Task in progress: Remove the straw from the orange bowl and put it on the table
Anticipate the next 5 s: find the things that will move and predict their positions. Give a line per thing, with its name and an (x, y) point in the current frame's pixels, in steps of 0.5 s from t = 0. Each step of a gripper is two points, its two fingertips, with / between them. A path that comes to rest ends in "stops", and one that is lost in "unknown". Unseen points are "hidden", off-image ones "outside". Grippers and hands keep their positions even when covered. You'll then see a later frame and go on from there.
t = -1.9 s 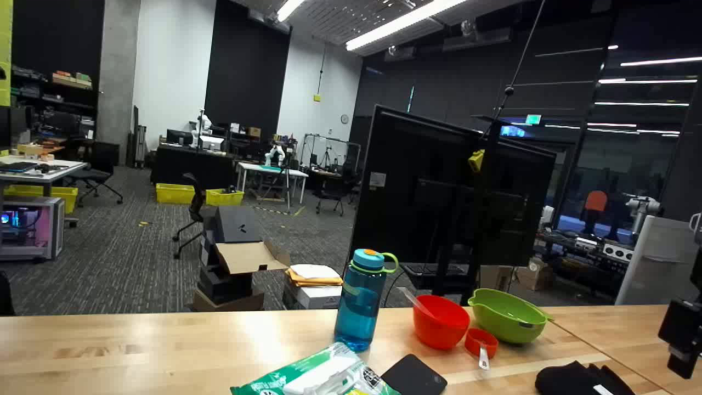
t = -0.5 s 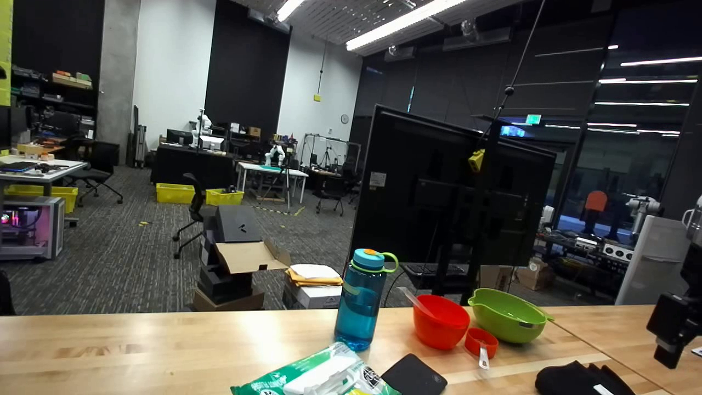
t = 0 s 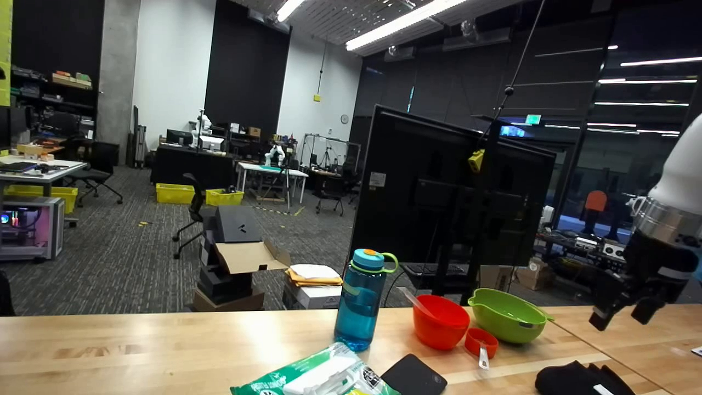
black robot gripper: (597, 327)/(638, 321) (530, 304)/(560, 297) (495, 296)/(523, 290) (495, 296)/(522, 290) (489, 293)/(514, 287) (466, 282)/(488, 277) (427, 282)/(447, 281) (417, 270)/(437, 282) (406, 257)/(435, 278) (393, 252)/(424, 280) (384, 249)/(416, 278)

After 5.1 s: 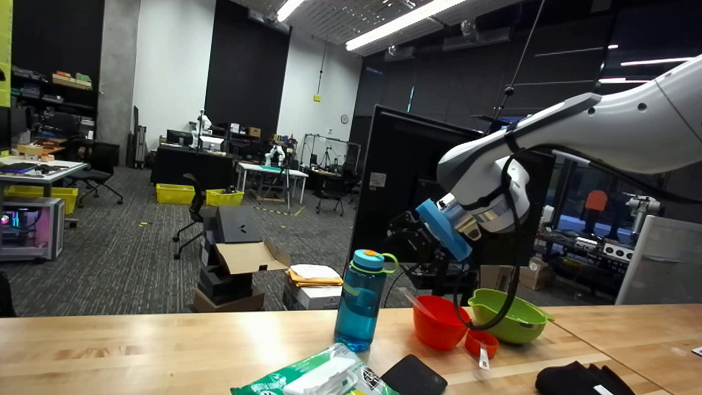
clear plastic straw: (427, 312) (427, 312) (427, 312) (427, 312) (427, 312) (427, 312) (426, 312) (425, 311) (423, 311) (418, 300) (413, 290)
black robot gripper: (382, 248)/(415, 276) (394, 250)/(426, 281) (405, 256)/(436, 289) (413, 266)/(441, 300) (412, 273)/(439, 309) (407, 278)/(432, 314) (399, 280)/(422, 314) (393, 282)/(409, 311) (386, 283)/(397, 308) (385, 282)/(393, 300) (384, 282)/(389, 292)

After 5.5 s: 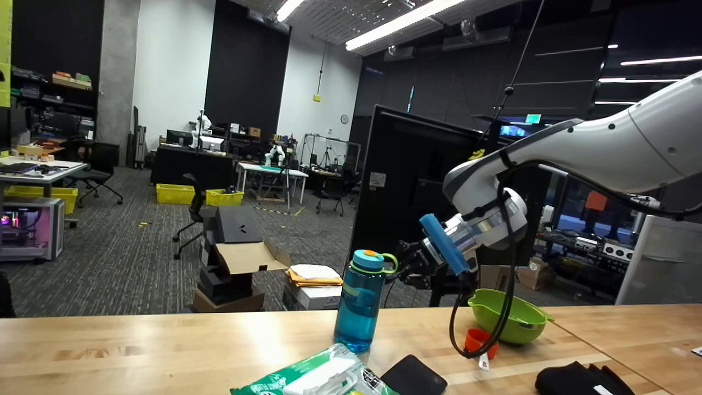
clear plastic straw: (408, 281) (415, 282) (431, 284) (466, 281) (489, 276) (502, 272) (507, 273) (511, 276) (493, 284) (476, 313) (494, 336)
black robot gripper: (383, 281)/(385, 284) (391, 282)/(393, 286) (410, 285)/(412, 289) (449, 280)/(451, 285) (474, 275)/(476, 280) (487, 270)/(488, 274) (492, 269)/(493, 274) (495, 272)/(496, 276) (475, 283)/(476, 287) (459, 323)/(462, 329) (495, 363)/(500, 366)

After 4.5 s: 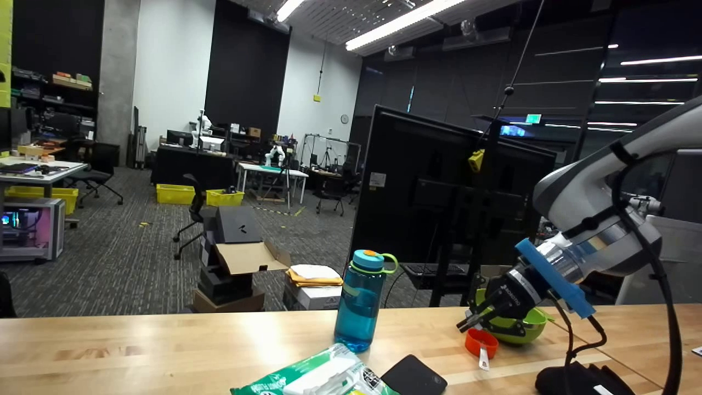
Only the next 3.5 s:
clear plastic straw: (475, 315) (496, 337) (505, 337) (491, 341) (467, 353) (448, 362) stops
black robot gripper: (457, 326)/(461, 331) (498, 365)/(503, 368) (519, 370)/(524, 373) (511, 370)/(518, 370) (493, 373)/(501, 371) (477, 375)/(489, 370) (469, 359)/(494, 352) (465, 325)/(503, 325)

